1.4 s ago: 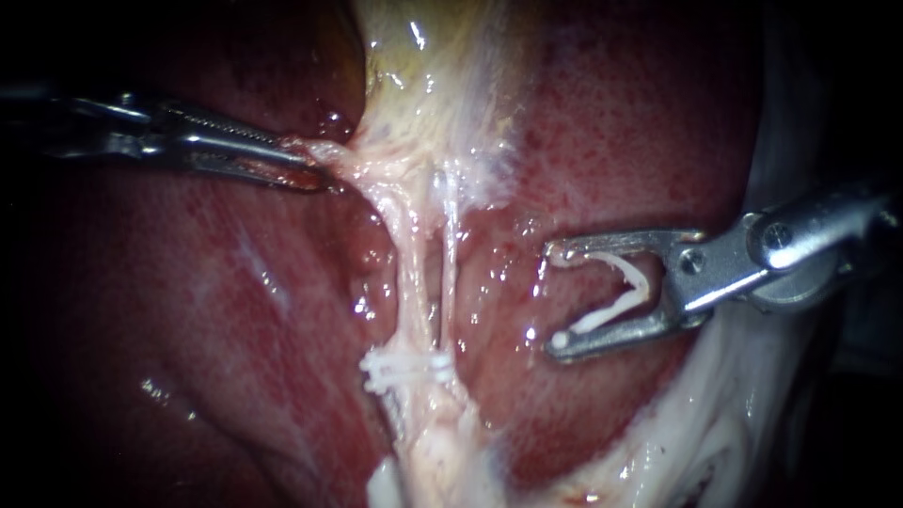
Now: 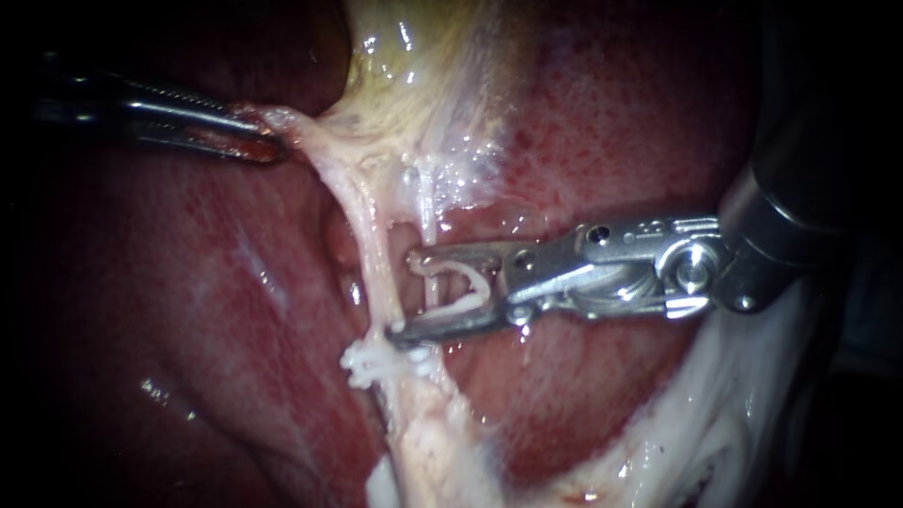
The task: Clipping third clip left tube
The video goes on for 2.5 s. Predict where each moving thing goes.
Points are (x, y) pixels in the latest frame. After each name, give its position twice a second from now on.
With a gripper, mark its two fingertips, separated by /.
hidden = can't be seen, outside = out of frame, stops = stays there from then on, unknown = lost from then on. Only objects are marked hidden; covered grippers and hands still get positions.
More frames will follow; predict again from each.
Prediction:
white surgical clip: (444, 292) (417, 299) (374, 303) (361, 294) (356, 281) (353, 274)
right gripper: (411, 257)/(388, 337) (382, 267)/(358, 342) (339, 271)/(315, 347) (320, 269)/(302, 327) (308, 266)/(298, 302) (301, 264)/(295, 286)

